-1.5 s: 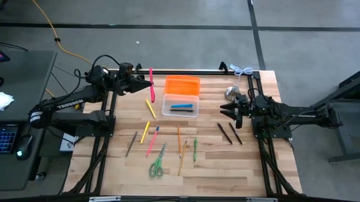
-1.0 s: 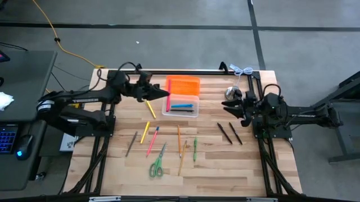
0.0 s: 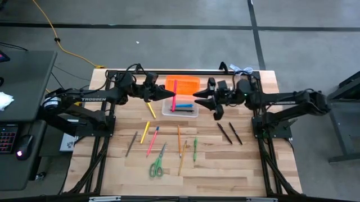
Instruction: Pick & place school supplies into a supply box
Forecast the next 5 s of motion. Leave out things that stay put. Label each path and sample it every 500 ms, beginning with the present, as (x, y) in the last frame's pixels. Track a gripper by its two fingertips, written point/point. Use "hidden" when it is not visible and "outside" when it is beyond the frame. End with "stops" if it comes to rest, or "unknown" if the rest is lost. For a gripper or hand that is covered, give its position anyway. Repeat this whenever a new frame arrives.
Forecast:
robot's right gripper: (194, 101)/(193, 96) (184, 106)/(182, 99) (180, 107)/(178, 100) (178, 106)/(177, 99) (177, 104)/(176, 97) (176, 102)/(176, 95) (171, 103)/(171, 96) (168, 103)/(168, 97) (169, 105)/(169, 98) (170, 104)/(170, 100) (170, 103)/(170, 103)

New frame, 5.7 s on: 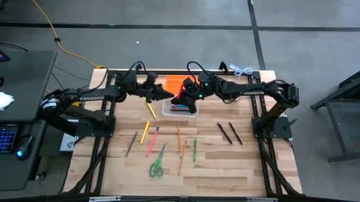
pink pen: (179, 96) (184, 94) (187, 93) (189, 92) (188, 94) (187, 97) (186, 99) (185, 102) (185, 103) (184, 107) (184, 110)
robot's left gripper: (174, 95)/(174, 95) (166, 94)/(166, 94) (156, 99)/(157, 99) (155, 99)/(156, 99) (151, 101)/(152, 101) (150, 97)/(151, 97) (146, 90)/(147, 90) (140, 89)/(141, 89) (140, 94)/(140, 94) (142, 99)/(143, 100) (142, 101)/(142, 102)
robot's right gripper: (171, 103)/(171, 102) (177, 99)/(177, 99) (179, 99)/(179, 98) (181, 96)/(181, 96) (180, 102)/(180, 101) (180, 104)/(180, 104) (181, 106)/(181, 105) (182, 108)/(182, 108) (183, 108)/(183, 107) (185, 111)/(185, 110) (186, 111)/(186, 111)

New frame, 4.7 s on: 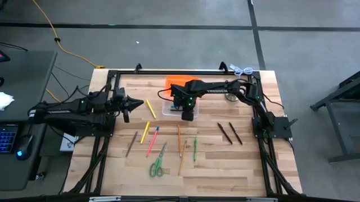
robot's left gripper: (143, 101)/(143, 101) (141, 102)/(141, 102) (141, 102)/(141, 103) (141, 102)/(141, 103) (141, 103)/(141, 104) (141, 104)/(141, 105) (141, 106)/(141, 107) (141, 106)/(141, 107) stops
robot's right gripper: (186, 111)/(186, 111) (186, 113)/(186, 112) (186, 114)/(186, 113) (185, 114)/(185, 113) (185, 114)/(185, 112) (181, 110)/(181, 107) (182, 106)/(182, 104) (189, 119)/(190, 115) (192, 117)/(193, 114) stops

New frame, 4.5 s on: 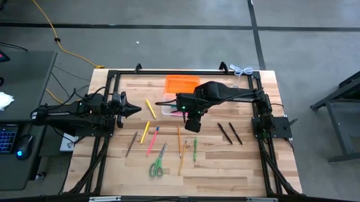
robot's right gripper: (192, 117)/(193, 114) (193, 117)/(194, 114) (200, 107)/(201, 103) (217, 113)/(218, 110) (225, 122)/(226, 120) (231, 129)/(232, 127) (231, 130)/(233, 128) (232, 132)/(235, 130) (233, 133)/(235, 131) stops

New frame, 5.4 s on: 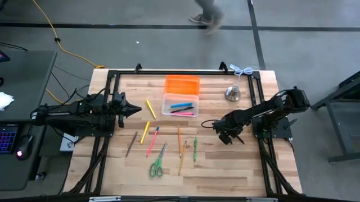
black pen: (236, 134) (237, 133) (231, 128) (219, 120) (212, 116) (207, 113) (198, 106) (188, 99) (183, 97) (180, 96) (180, 94)
robot's right gripper: (234, 134)/(234, 134) (236, 132)/(236, 132) (233, 128)/(233, 128) (215, 118)/(215, 118) (210, 116)/(210, 116) (208, 111)/(208, 111) (197, 105)/(197, 105) (187, 98)/(187, 98) (178, 96)/(178, 96) (180, 95)/(180, 95) (180, 94)/(180, 93)

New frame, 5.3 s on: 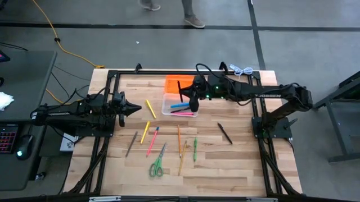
black pen: (180, 92) (179, 94) (177, 97) (177, 99) (181, 102) (182, 105) (183, 107) stops
robot's right gripper: (179, 91)/(179, 91) (174, 91)/(174, 91) (174, 93)/(174, 92) (175, 101)/(175, 101) (178, 104)/(178, 104) (180, 107)/(180, 107) (180, 107)/(180, 106) (183, 109)/(183, 108) (182, 109)/(182, 108) (182, 110)/(182, 108) (178, 107)/(179, 104)

